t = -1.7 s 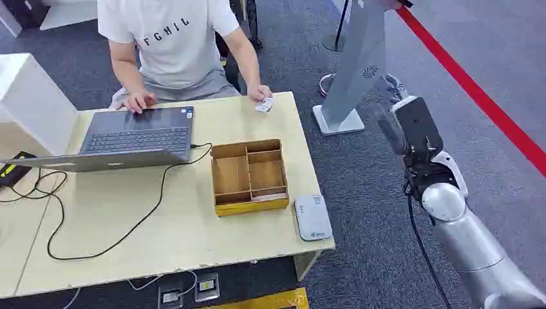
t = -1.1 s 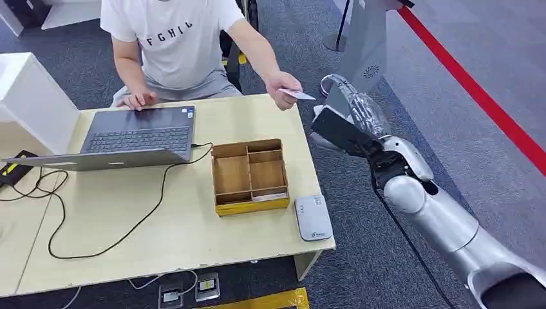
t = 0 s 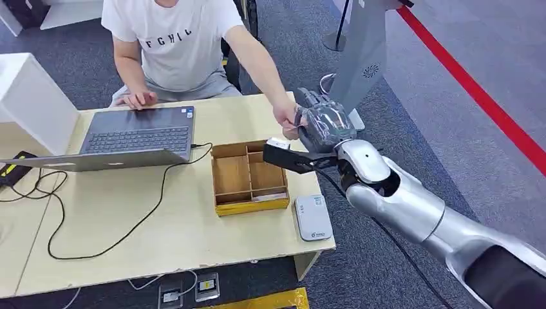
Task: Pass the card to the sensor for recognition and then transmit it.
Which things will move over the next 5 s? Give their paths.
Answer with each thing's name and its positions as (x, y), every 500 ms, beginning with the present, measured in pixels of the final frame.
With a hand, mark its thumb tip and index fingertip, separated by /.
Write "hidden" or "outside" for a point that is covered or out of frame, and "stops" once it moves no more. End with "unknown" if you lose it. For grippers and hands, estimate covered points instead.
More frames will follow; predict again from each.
white ID card: (299, 127) (305, 139) (311, 150) (323, 176) (324, 182) (319, 193) (310, 203) (307, 207) (314, 206) (323, 202) (328, 195)
grey card reader: (313, 218) (313, 218) (313, 218) (313, 218) (313, 218) (313, 218) (313, 218) (313, 218) (313, 218) (315, 217) (323, 212)
human hand on the right: (295, 122)/(302, 126) (272, 122)/(279, 128) (249, 123)/(256, 130) stops
robot hand: (302, 134)/(298, 119) (307, 146)/(302, 135) (311, 157)/(306, 151) (324, 183)/(320, 176) (325, 189)/(320, 182) (321, 199)/(316, 192) (315, 209)/(308, 202) (312, 214)/(305, 209) (318, 213)/(311, 208) (326, 209)/(319, 203) (331, 201)/(324, 196)

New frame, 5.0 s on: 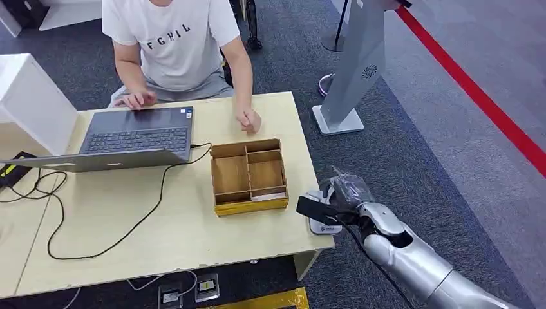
white ID card: (328, 195) (302, 150) (276, 113) (254, 108) (231, 103) (224, 105) (229, 113) (231, 118) stops
human hand on the right: (248, 123)/(254, 130) (241, 104)/(254, 113) (233, 89)/(251, 99) (228, 91)/(240, 98) (222, 92)/(229, 97) (223, 99)/(228, 103) (228, 108)/(234, 114) (230, 114)/(238, 120) stops
robot hand: (331, 201)/(324, 196) (305, 157)/(297, 151) (281, 124)/(272, 114) (264, 132)/(253, 107) (246, 141)/(234, 99) (240, 149)/(234, 102) (243, 158)/(247, 112) (247, 171)/(254, 124) (251, 192)/(254, 141) (255, 213)/(253, 158) (259, 216)/(254, 163)

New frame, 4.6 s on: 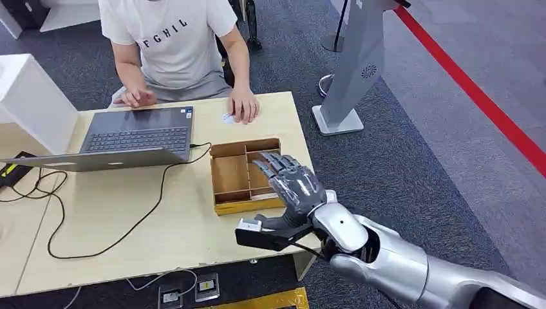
robot hand: (256, 217)/(253, 161) (260, 216)/(254, 163) (264, 214)/(254, 164) (268, 213)/(256, 165) (274, 211)/(262, 164) (277, 210)/(265, 165) (277, 210)/(265, 167) (277, 211)/(265, 168) (276, 204)/(274, 185) (277, 206)/(274, 187) (278, 207)/(273, 190)

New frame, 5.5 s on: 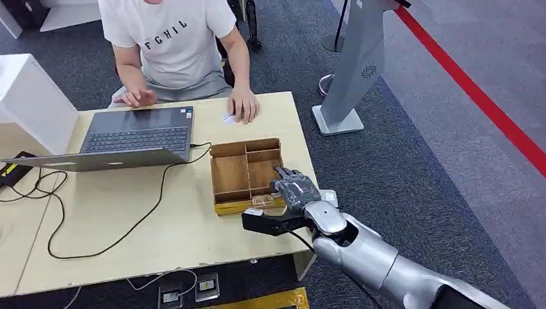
tan printed card: (266, 201) (266, 201) (265, 201) (265, 201) (265, 201) (265, 201) (265, 198) (262, 195) (258, 184) (252, 165) (248, 148)
human hand on the right: (230, 114)/(238, 121) (230, 114)/(238, 121) (230, 114)/(238, 121) (230, 114)/(238, 121) (230, 114)/(238, 121) (230, 114)/(238, 121) (230, 114)/(238, 121) (230, 114)/(238, 121) (230, 113)/(238, 120) (229, 104)/(236, 111) (231, 103)/(237, 108)
robot hand: (279, 209)/(273, 192) (274, 213)/(266, 184) (270, 216)/(258, 175) (265, 219)/(252, 172) (264, 219)/(250, 173) (266, 216)/(253, 172) (265, 207)/(257, 183) (262, 200)/(256, 191) (260, 189)/(254, 179) (255, 170)/(249, 158) (250, 152)/(244, 140)

